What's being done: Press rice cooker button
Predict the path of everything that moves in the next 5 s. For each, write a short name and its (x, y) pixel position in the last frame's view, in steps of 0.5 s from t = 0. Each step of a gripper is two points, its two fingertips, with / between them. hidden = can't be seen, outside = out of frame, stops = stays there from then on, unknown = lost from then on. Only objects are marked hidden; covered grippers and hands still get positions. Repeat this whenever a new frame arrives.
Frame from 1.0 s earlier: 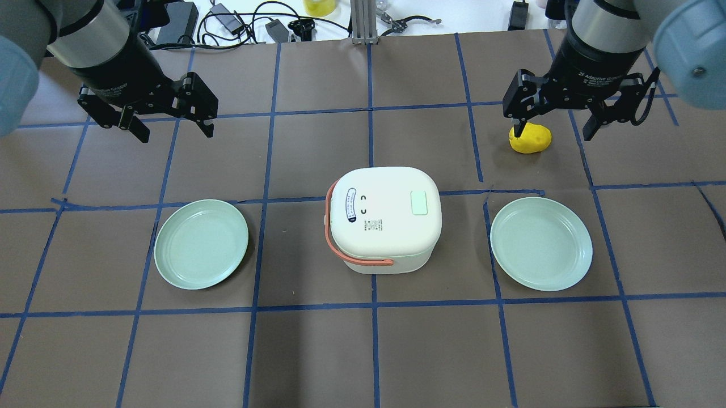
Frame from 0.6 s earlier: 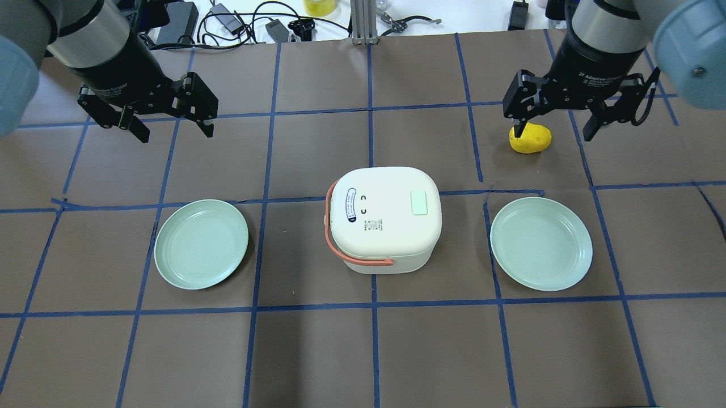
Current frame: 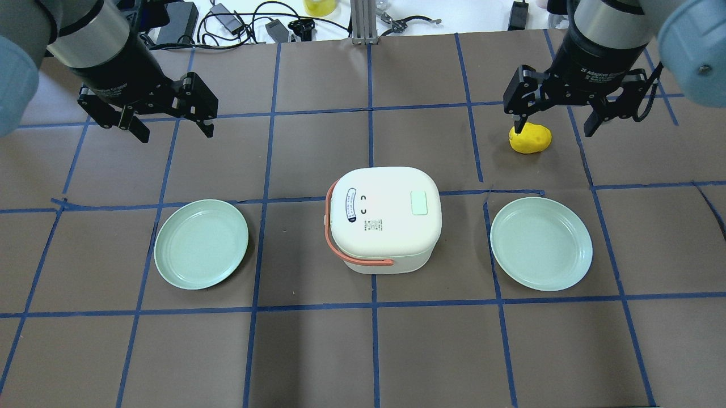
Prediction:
robot's right gripper: (520, 127)/(585, 131) (522, 122)/(587, 126) (515, 127)/(579, 132) (481, 144)/(521, 150) (462, 171)/(463, 172) (438, 185)/(438, 185) (425, 197)/(425, 197) (423, 203)/(423, 203) (423, 206)/(423, 206) (420, 207)/(420, 207) (418, 209)/(418, 209)

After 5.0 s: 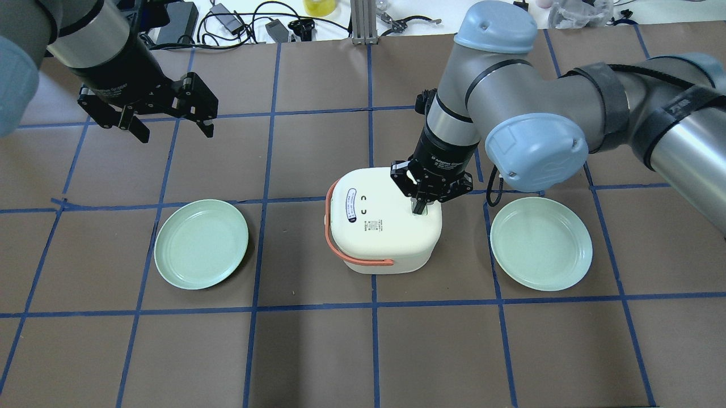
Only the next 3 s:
white rice cooker lid: (385, 211) (373, 203) (361, 194) (349, 186) (340, 185) (332, 185) (332, 185)
robot's right gripper: (418, 209)/(418, 209) (419, 211)/(419, 211) (413, 175)/(420, 177) (417, 131)/(460, 143) (471, 116)/(532, 122) (521, 118)/(585, 119) (530, 123)/(594, 123)

